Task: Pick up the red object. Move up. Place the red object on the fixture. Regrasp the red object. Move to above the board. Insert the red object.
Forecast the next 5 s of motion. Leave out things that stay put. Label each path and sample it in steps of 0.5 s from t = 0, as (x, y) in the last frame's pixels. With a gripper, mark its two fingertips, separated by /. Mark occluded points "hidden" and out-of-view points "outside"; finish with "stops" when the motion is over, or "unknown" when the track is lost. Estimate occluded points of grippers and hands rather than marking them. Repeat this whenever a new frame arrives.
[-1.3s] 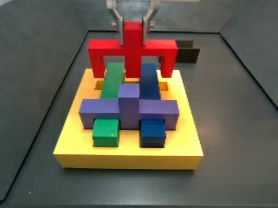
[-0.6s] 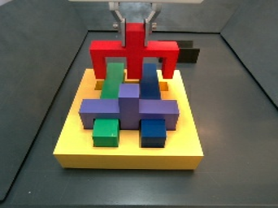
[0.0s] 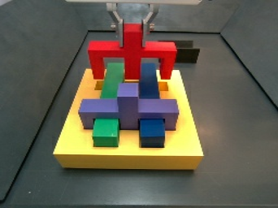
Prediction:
red three-pronged block: (132, 53) (132, 50) (131, 64) (132, 66) (132, 65) (133, 65) (133, 65) (130, 67) (133, 67) (132, 67) (132, 73)
robot gripper: (121, 47)/(144, 47) (121, 43)/(144, 43) (121, 59)/(142, 60) (121, 61)/(142, 61) (121, 61)/(142, 59) (123, 59)/(143, 59) (122, 59)/(143, 60) (120, 62)/(141, 63) (123, 62)/(144, 62) (122, 62)/(143, 63) (122, 67)/(142, 68)

